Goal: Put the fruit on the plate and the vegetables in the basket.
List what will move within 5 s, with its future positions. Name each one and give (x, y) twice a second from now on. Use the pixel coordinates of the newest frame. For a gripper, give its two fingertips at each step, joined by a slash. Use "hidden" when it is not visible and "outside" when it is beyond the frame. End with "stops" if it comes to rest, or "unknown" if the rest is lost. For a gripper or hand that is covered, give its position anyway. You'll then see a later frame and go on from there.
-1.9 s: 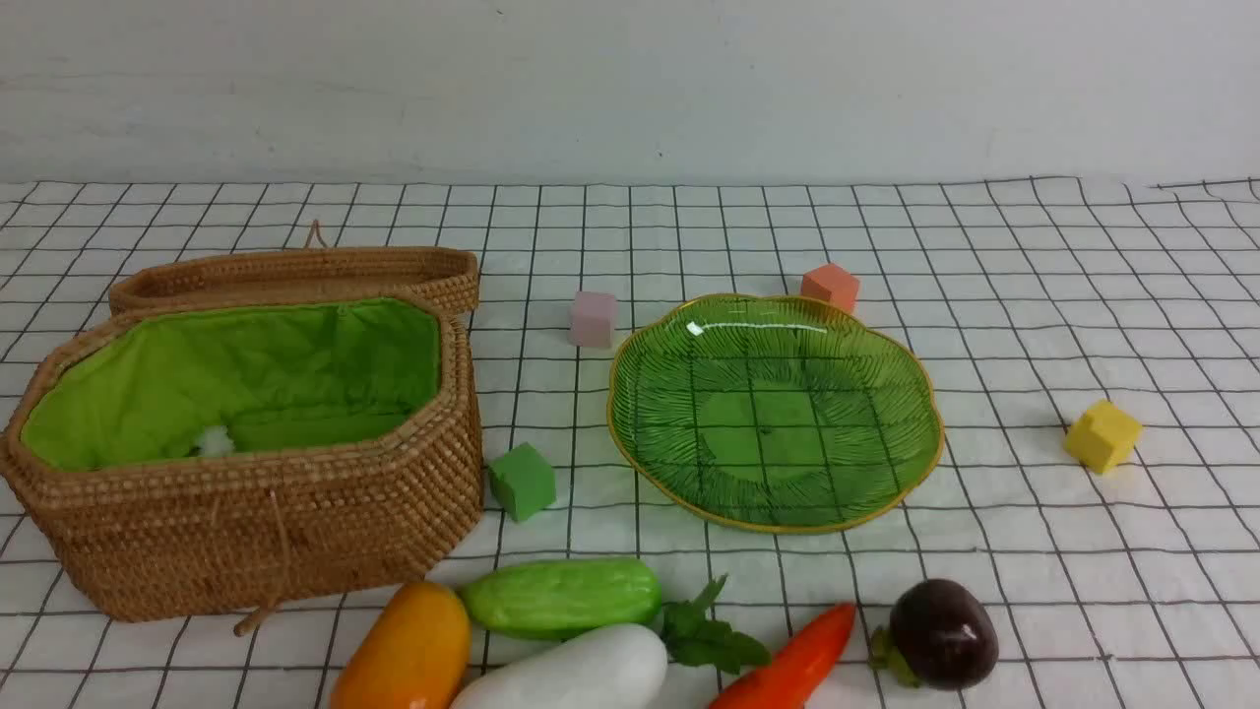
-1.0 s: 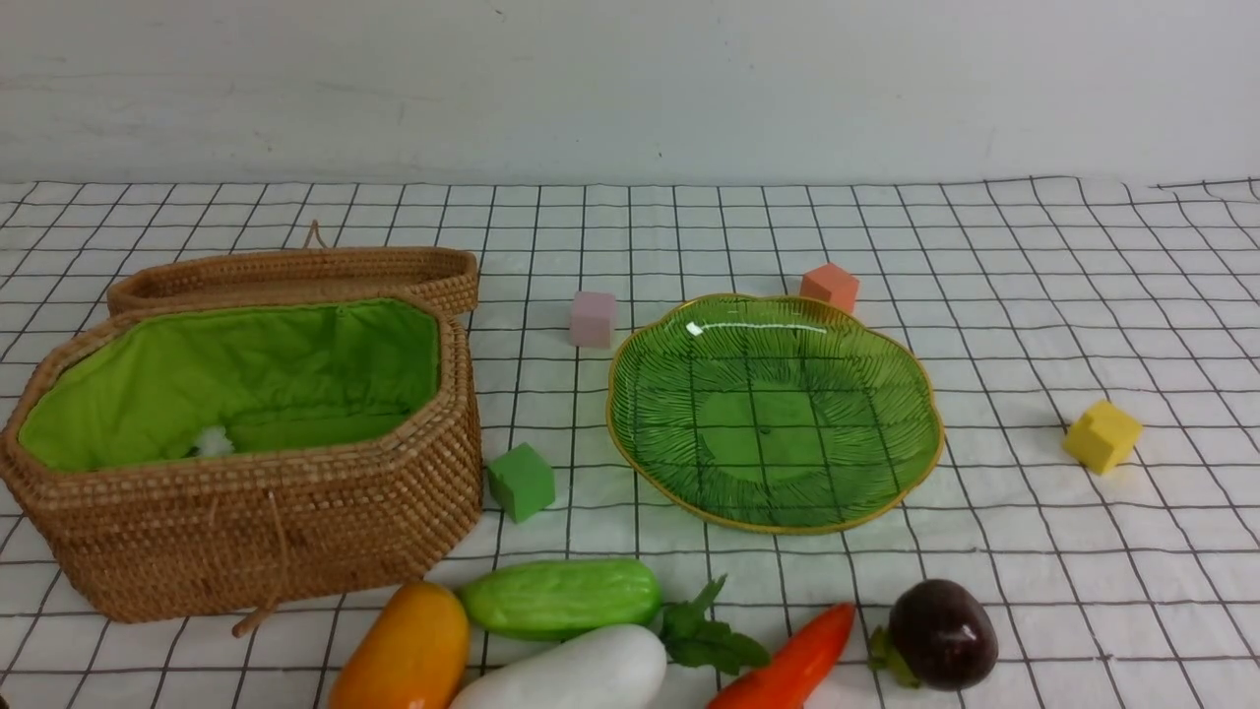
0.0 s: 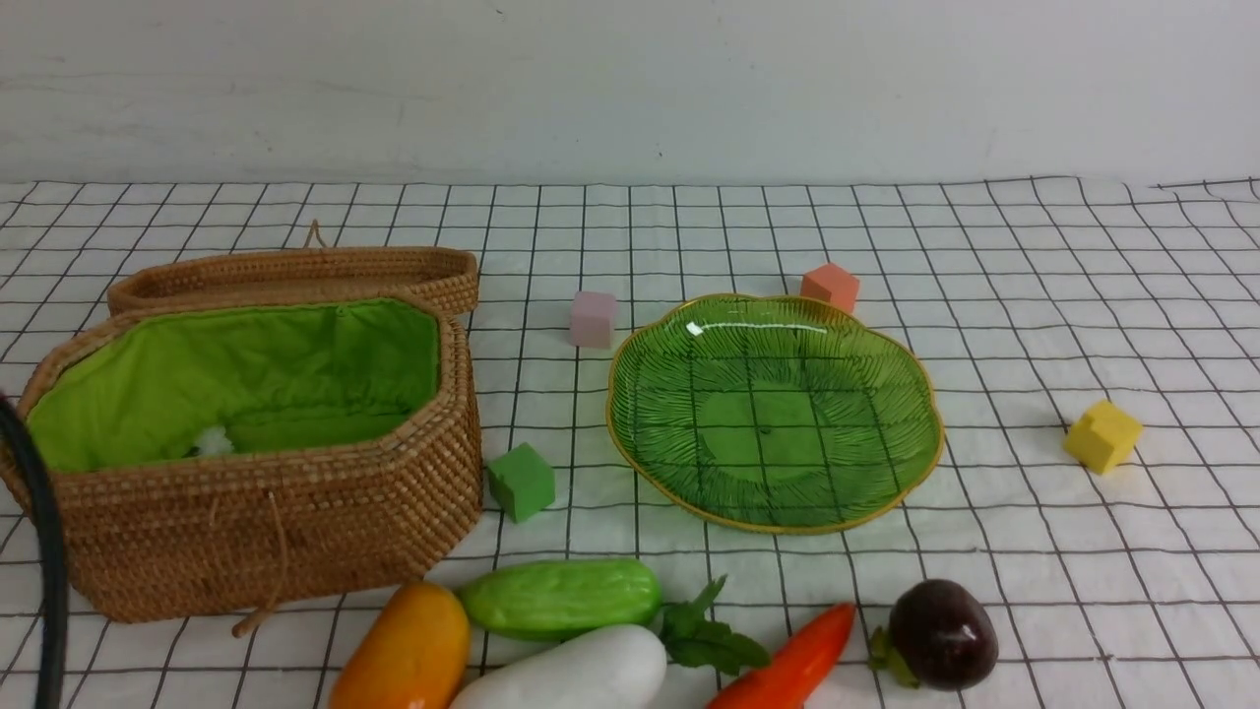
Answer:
orange mango: (402, 660) (402, 660) (364, 668) (487, 561) (611, 454) (703, 385) (810, 390) (815, 412) (800, 421) (788, 426) (776, 431)
orange carrot with leaves: (776, 679) (776, 679) (776, 679) (776, 679) (776, 679) (776, 679) (776, 679) (776, 679) (722, 586) (655, 469) (589, 353)
robot's left gripper: outside (200, 648)/(259, 646) (316, 638)/(430, 661) (307, 670)/(407, 693) (546, 404)/(642, 390) (678, 371)/(758, 359) (646, 392)/(739, 391) (759, 494)/(857, 540) (780, 641)/(860, 702) (783, 658)/(818, 687) (635, 310)/(676, 340)

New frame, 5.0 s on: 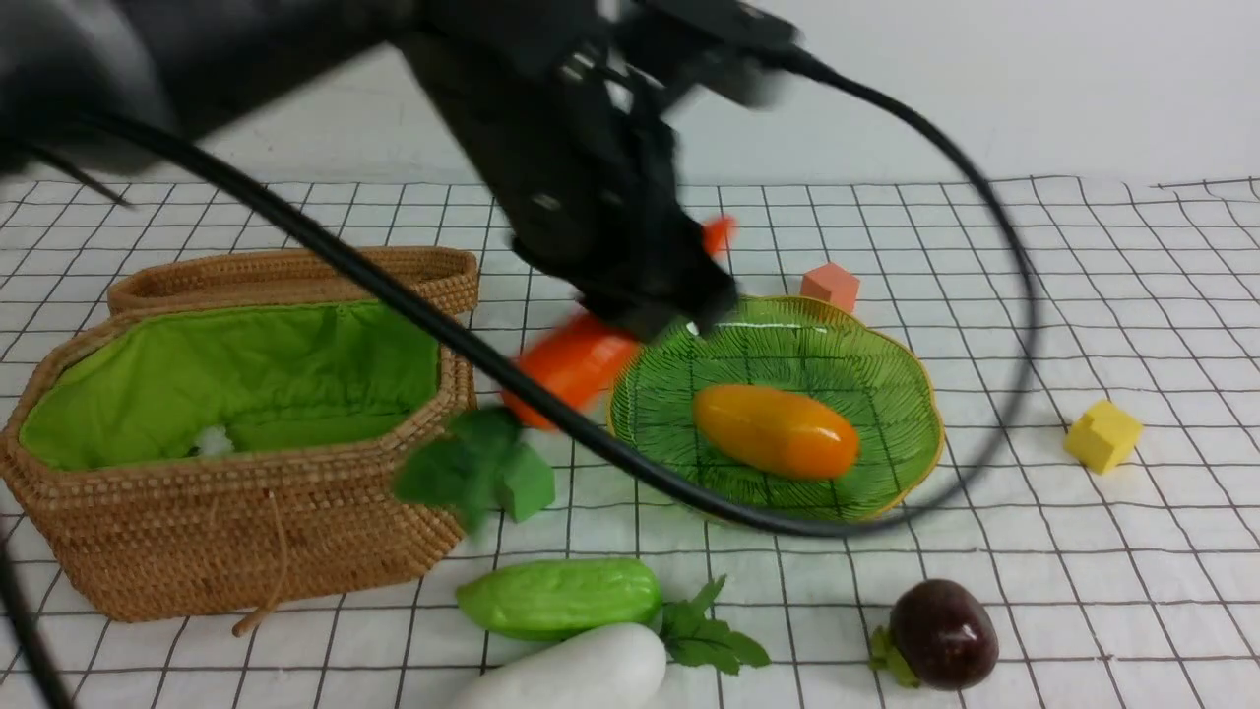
orange mango: (776, 431) (773, 440) (768, 450) (763, 463) stops
orange carrot with leaves: (589, 353) (373, 413) (290, 441) stops
green cucumber: (561, 597) (561, 597) (561, 597) (562, 596) (582, 596) (606, 430) (309, 314) (308, 381) (336, 405) stops
white radish with leaves: (571, 679) (571, 679) (571, 679) (571, 679) (592, 699) (576, 628) (574, 612) (573, 608) (570, 620) (528, 519) (431, 240)
robot's left gripper: (635, 310)/(676, 340) (258, 273)/(283, 305) (310, 274)/(379, 344) (540, 521)/(573, 601) (545, 585)/(575, 657) (568, 473)/(593, 526) (212, 248)/(257, 302) (193, 363)/(258, 438) (527, 522)/(571, 608) (535, 610)/(566, 672) (370, 226)/(405, 306)

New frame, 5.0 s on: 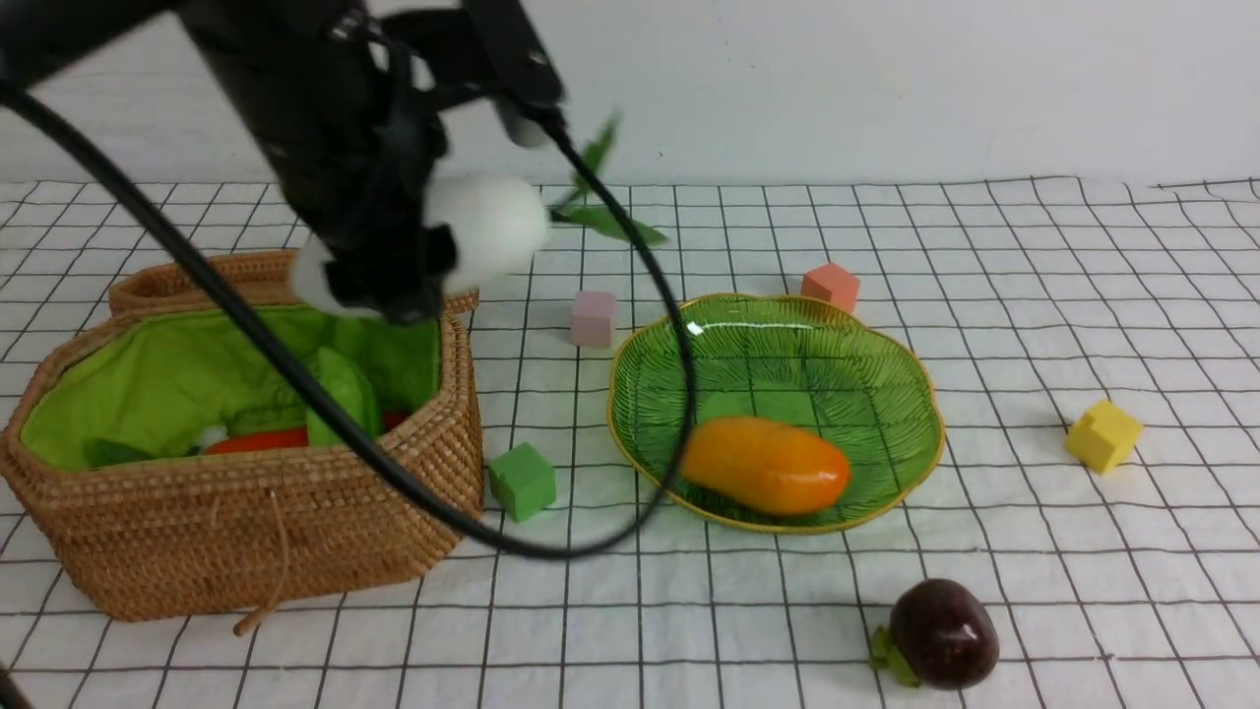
white radish with leaves: (431, 240) (218, 394) (240, 445) (245, 457) (249, 469) stops
robot's left gripper: (370, 226)/(405, 306) (187, 393)/(230, 451) (81, 294)/(158, 380) outside outside outside outside outside stops

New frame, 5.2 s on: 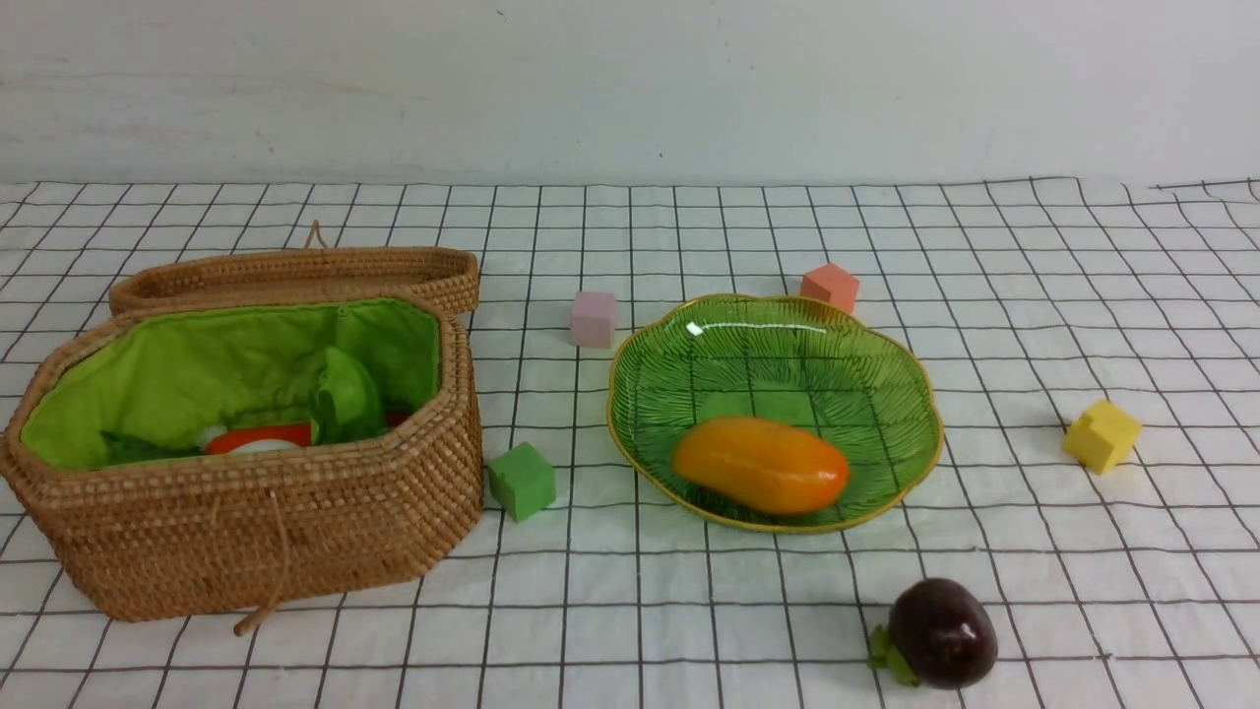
dark purple mangosteen: (939, 634) (939, 634) (932, 606) (880, 392) (818, 274) (811, 374) (807, 370) (807, 370) (808, 370) (809, 370) (795, 372)
robot's right gripper: outside (1218, 582)/outside (874, 623)/(973, 620) (859, 572)/(947, 567) (762, 298)/(839, 301) (796, 351)/(880, 361) (1002, 578)/(1081, 536) outside outside (913, 324)/(953, 315) (847, 334)/(898, 329)

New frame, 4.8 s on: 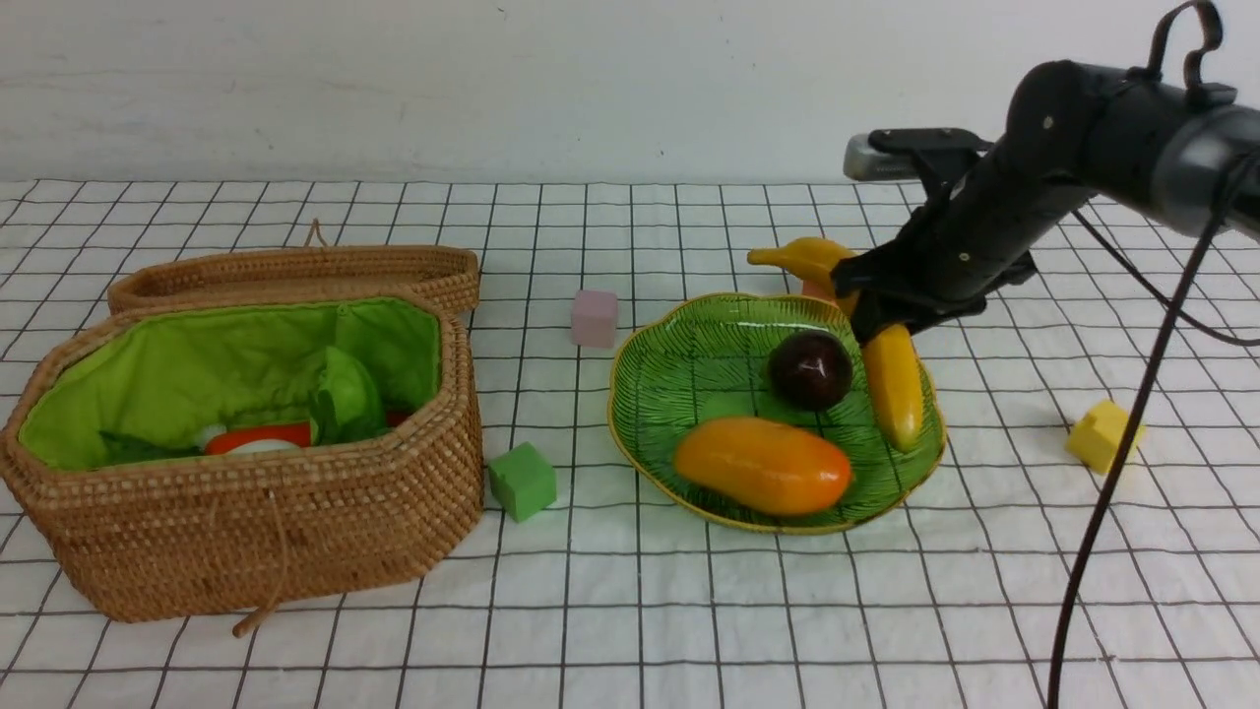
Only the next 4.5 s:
dark purple mangosteen: (809, 370) (767, 377) (725, 383) stops
yellow banana: (866, 327) (843, 359) (820, 391) stops
robot's right gripper: (855, 331)/(892, 326) (902, 280)/(977, 264) (1138, 315)/(1141, 315) (1203, 571)/(1203, 571) outside outside outside stops

